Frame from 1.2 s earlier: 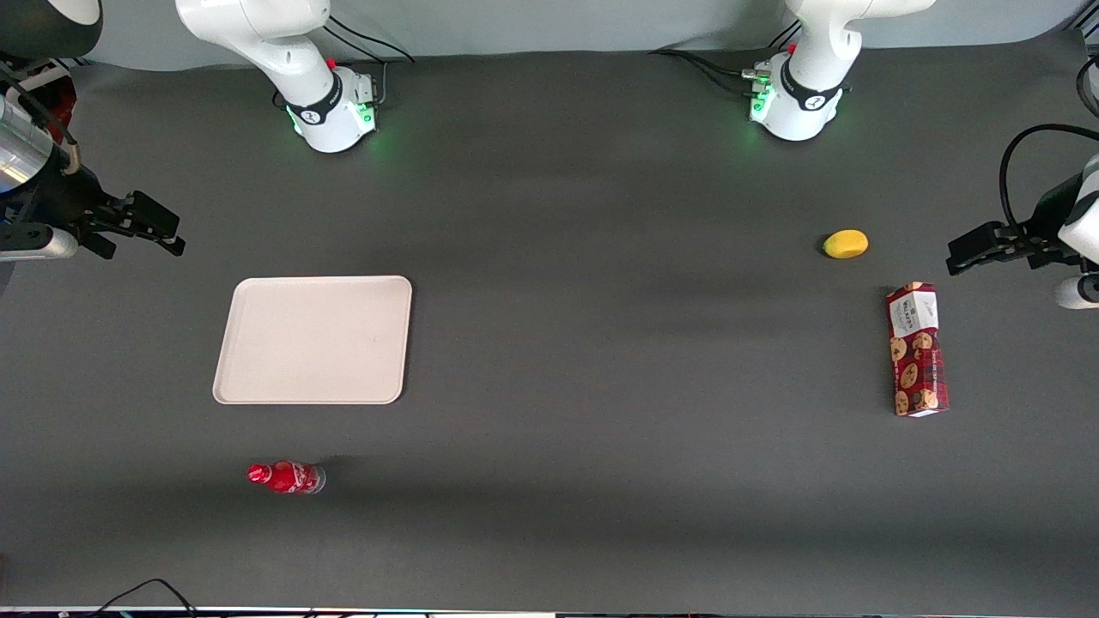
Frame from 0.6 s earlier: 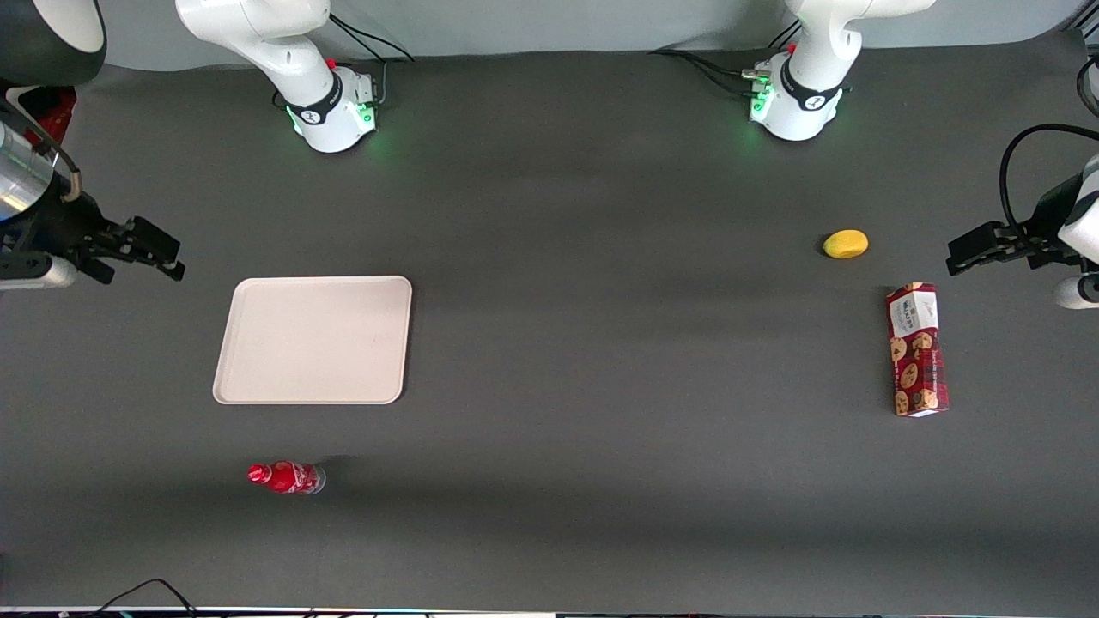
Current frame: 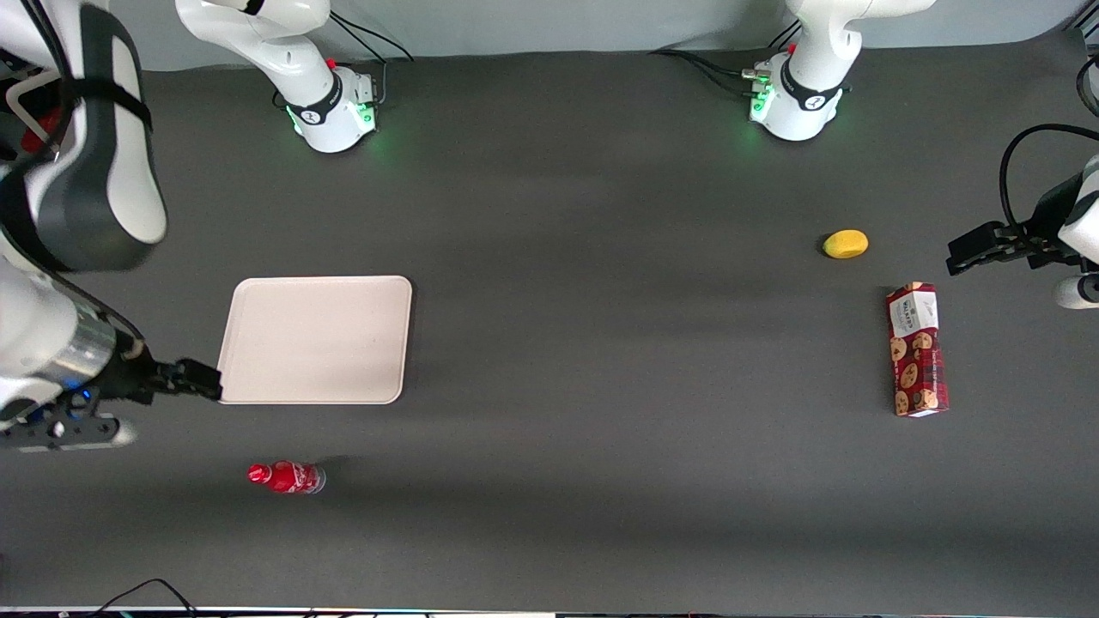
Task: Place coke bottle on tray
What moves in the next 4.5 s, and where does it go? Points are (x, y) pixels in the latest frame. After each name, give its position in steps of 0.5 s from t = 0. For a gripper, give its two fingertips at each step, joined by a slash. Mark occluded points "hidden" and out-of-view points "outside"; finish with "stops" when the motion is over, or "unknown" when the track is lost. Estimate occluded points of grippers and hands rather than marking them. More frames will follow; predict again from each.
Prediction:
red coke bottle: (288, 477) (288, 477) (288, 477) (285, 474) (282, 471) (275, 456) (258, 405) (240, 355) (233, 333) (232, 330)
left gripper: (222, 381)/(218, 398) (272, 443)/(268, 460) (291, 457)/(285, 475) (283, 456)/(276, 474) (274, 455)/(267, 472) (263, 441)/(256, 456) (245, 387)/(237, 402) (227, 334)/(219, 348) (219, 311)/(211, 325) (218, 309)/(211, 323)

